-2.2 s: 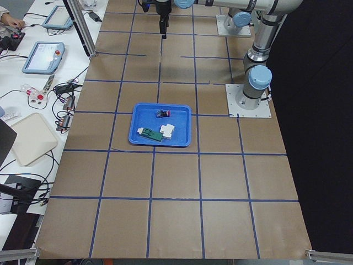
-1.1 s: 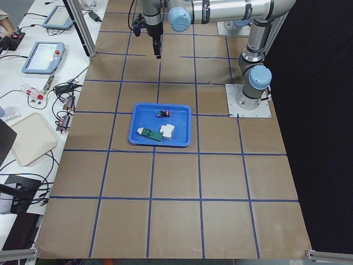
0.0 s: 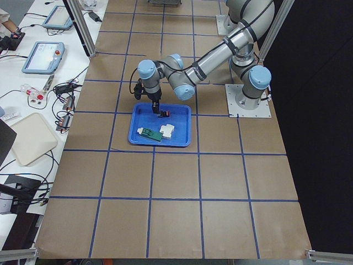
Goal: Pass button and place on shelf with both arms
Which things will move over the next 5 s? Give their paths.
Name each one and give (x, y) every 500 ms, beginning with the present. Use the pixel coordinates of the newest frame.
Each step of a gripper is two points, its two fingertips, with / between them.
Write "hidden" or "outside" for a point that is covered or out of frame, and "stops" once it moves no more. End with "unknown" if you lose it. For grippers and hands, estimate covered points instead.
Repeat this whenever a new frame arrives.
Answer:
red-capped black push button: (163, 114) (163, 114) (163, 114) (162, 112) (160, 109) (158, 106) (157, 90) (156, 58) (156, 26) (157, 11) hidden
robot's left gripper: (159, 112)/(159, 99) (163, 120)/(165, 107) (168, 119)/(168, 110) (170, 118)/(170, 110) (169, 117)/(170, 111) (164, 115)/(167, 110) (155, 99)/(161, 96) (152, 66)/(158, 64) (154, 32)/(161, 32) (156, 12)/(162, 14) (158, 4)/(164, 6)

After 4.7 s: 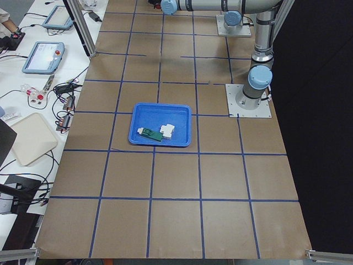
robot's left gripper: (156, 8)/(162, 10) (158, 3)/(164, 4) (158, 1)/(164, 3) stops

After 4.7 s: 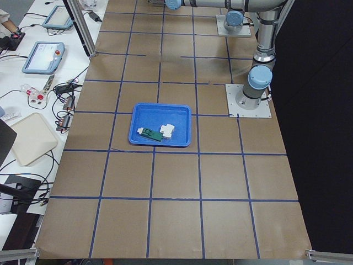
robot's left gripper: outside/(165, 1) outside/(168, 2) outside/(168, 3) (152, 13)/(167, 14) (153, 28)/(167, 26) (153, 36)/(163, 29) (154, 39)/(160, 31) (156, 40)/(159, 30) stops

